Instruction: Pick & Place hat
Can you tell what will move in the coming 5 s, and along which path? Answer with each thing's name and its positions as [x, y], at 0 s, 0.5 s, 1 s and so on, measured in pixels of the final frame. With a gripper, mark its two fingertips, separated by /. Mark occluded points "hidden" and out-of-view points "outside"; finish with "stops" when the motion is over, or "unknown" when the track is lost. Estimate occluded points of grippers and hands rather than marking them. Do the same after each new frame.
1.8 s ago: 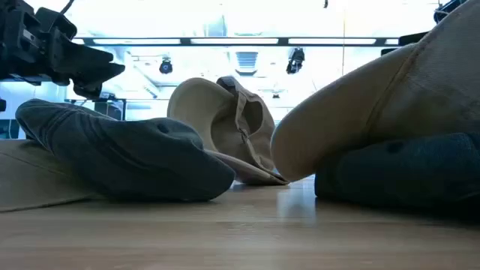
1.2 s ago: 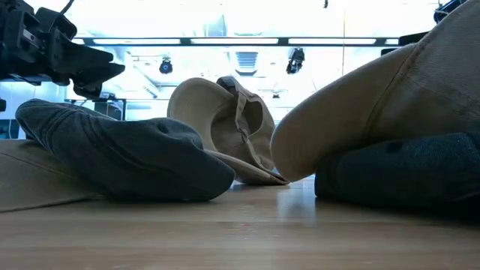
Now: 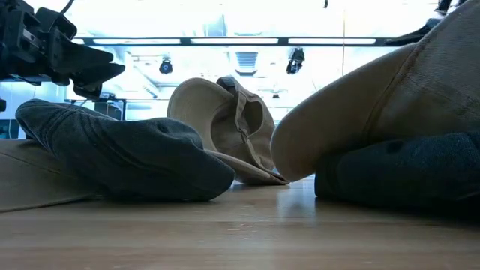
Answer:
beige baseball cap: [225, 130] [225, 130] [225, 130] [225, 130] [225, 130] [225, 130] [226, 130] [225, 130] [233, 58] [219, 34] [191, 96]
robot's left gripper: [122, 73]/[113, 64] [122, 73]/[113, 64] [123, 64]/[114, 52] [128, 63]/[126, 43] [144, 68]/[151, 52] [180, 96]/[192, 85] [207, 88]/[220, 78] [196, 123]/[208, 117] [209, 62]/[209, 62] [178, 26]/[178, 26] [184, 85]/[186, 85]
robot's right gripper: [378, 56]/[373, 77] [364, 81]/[365, 101] [357, 97]/[362, 117] [356, 116]/[363, 135] [355, 111]/[362, 131] [357, 116]/[364, 136] [359, 123]/[367, 143] [361, 125]/[369, 145] stops

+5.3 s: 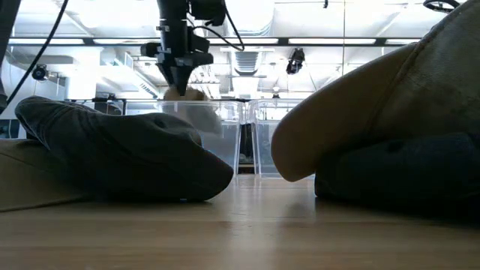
beige baseball cap: [191, 119] [187, 147] [187, 147] [187, 147] [187, 147] [187, 147] [187, 147] [187, 147] [187, 147] hidden hidden
beige baseball cap: [401, 97] [401, 97] [401, 97] [401, 97] [390, 90] [328, 57] [276, 31] [259, 34] [243, 38] [228, 66] [216, 111]
dark grey baseball cap: [405, 173] [405, 173] [405, 173] [405, 173] [399, 174] [388, 174] [379, 174] stops
robot's left gripper: [175, 90]/[181, 91] [181, 25]/[188, 18] [164, 46]/[172, 35] [160, 44]/[167, 30] [155, 41]/[163, 28] [158, 9]/outside [176, 4]/outside outside [185, 18]/[186, 18] [162, 17]/[162, 16] [196, 84]/[196, 84]
robot's right gripper: [361, 126]/[369, 145] [372, 108]/[379, 126] [362, 104]/[365, 122] [349, 129]/[349, 146] [314, 102]/[314, 102] [261, 21]/[261, 21] outside outside outside/[245, 15] outside/[289, 11] [278, 11]/[290, 23]

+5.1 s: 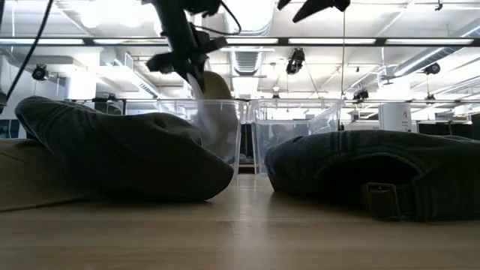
beige baseball cap: [213, 120] [213, 124] [204, 126] stops
beige baseball cap: [49, 174] [49, 174] [49, 174] [49, 174] [49, 174] [69, 174] [115, 178] [131, 180] [131, 180] [131, 180] [150, 176]
dark grey baseball cap: [127, 151] [127, 151] [127, 151] [127, 151] [127, 151] [157, 149] [235, 147] [267, 148] [267, 148] [267, 147] [279, 147]
dark grey baseball cap: [379, 174] [379, 174] [379, 174] [379, 174] [379, 174] [379, 174] [406, 170] [424, 167] stops
robot's left gripper: [201, 90]/[202, 90] [186, 99]/[187, 99] [172, 73]/[179, 70] [92, 6]/outside outside outside [51, 123]/[21, 117] outside outside/[4, 84] outside outside/[15, 155]
robot's right gripper: [281, 15]/[293, 26] [289, 19]/[302, 31] [292, 25]/[304, 37] [292, 23]/[304, 35] [287, 30]/[299, 43] [269, 46]/[282, 68] [319, 84]/[341, 110] [286, 51]/[304, 85] [283, 55]/[301, 87] [283, 70]/[300, 98] [282, 71]/[299, 98]

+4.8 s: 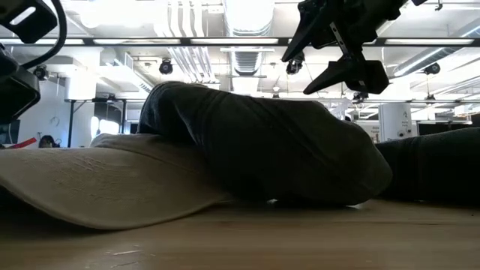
beige baseball cap: [131, 180] [178, 170] [205, 169] [221, 170] [228, 170] [222, 171] [215, 172] [214, 169] [206, 147] [179, 72] [194, 29]
dark grey baseball cap: [267, 146] [296, 150] [308, 152] [319, 153] [328, 152] [326, 153] [324, 154] [317, 164] [312, 152] [294, 120] [266, 158]
dark grey baseball cap: [424, 167] [426, 167] [427, 167] [432, 167] [437, 167] [437, 167] [437, 167] [441, 167] stops
robot's left gripper: outside [78, 144]/[96, 122] [109, 164]/[124, 147] [118, 178]/[133, 162] [161, 141]/[171, 124] [128, 100]/[139, 78] [97, 161]/[114, 138] [153, 168]/[167, 149] [160, 129]/[161, 128] outside outside
robot's right gripper: [282, 70]/[299, 98] [281, 71]/[299, 98] [281, 71]/[299, 99] [281, 71]/[299, 99] [285, 72]/[304, 101] [284, 70]/[300, 98] [271, 109]/[292, 135] [256, 149]/[279, 173] [250, 129]/[270, 154] [289, 98]/[304, 120] [295, 91]/[312, 109]

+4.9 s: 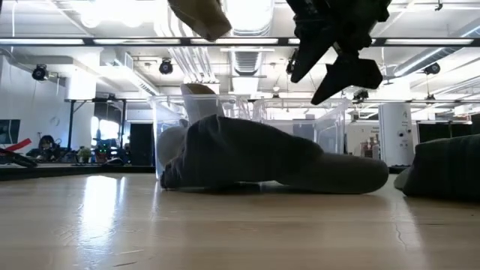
beige baseball cap: [187, 150] [183, 151] [167, 153] stops
beige baseball cap: [206, 126] [206, 131] [204, 137] [204, 137] [204, 137] hidden [204, 137] stops
beige baseball cap: [197, 8] [186, 114] [180, 125] stops
dark grey baseball cap: [266, 158] [266, 158] [266, 158] [266, 158] [266, 158] [239, 159] [217, 156] [219, 141] [239, 66] [296, 51] [321, 91]
dark grey baseball cap: [444, 168] [444, 168] [444, 168] [444, 168] [440, 167] [424, 164] [413, 164] stops
clear plastic bin: [199, 137] [196, 137] [183, 136] stops
robot's left gripper: outside [191, 75]/[191, 75] [196, 102]/[199, 101] [200, 35]/[211, 27] [214, 53]/[223, 39] [221, 139]/[230, 136] [287, 105]/[302, 89] outside outside outside outside
robot's right gripper: [291, 90]/[307, 109] [308, 96]/[326, 112] [310, 94]/[328, 111] [357, 123]/[380, 138] [348, 161]/[372, 179] [317, 133]/[333, 159] [302, 121]/[313, 143] [301, 119]/[301, 119] [325, 4]/[325, 4] [361, 12]/[361, 12] [338, 48]/[338, 48]

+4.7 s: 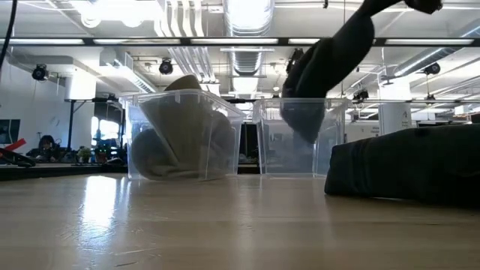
dark grey baseball cap: [326, 71] [317, 104] [308, 137] [306, 143] stops
dark grey baseball cap: [411, 164] [411, 164] [411, 164] [411, 164] [379, 170] [197, 165] [192, 167] [195, 170] [228, 165] [263, 113] [289, 57]
robot's left gripper: outside outside [212, 16]/outside [217, 31]/[226, 11] [194, 49]/[204, 29] [176, 68]/[186, 42] [160, 113]/[172, 90] [129, 192]/[144, 176] [184, 200]/[201, 182] [201, 79]/[213, 51] outside
robot's right gripper: [358, 27]/[358, 27] [330, 69]/[331, 70] [329, 60]/[339, 67] [456, 105]/[457, 117] [411, 166]/[421, 196] [236, 47]/[244, 82] [323, 139]/[340, 153] [284, 161]/[296, 178] [247, 110]/[253, 136] [302, 54]/[302, 54] [317, 14]/[317, 14]

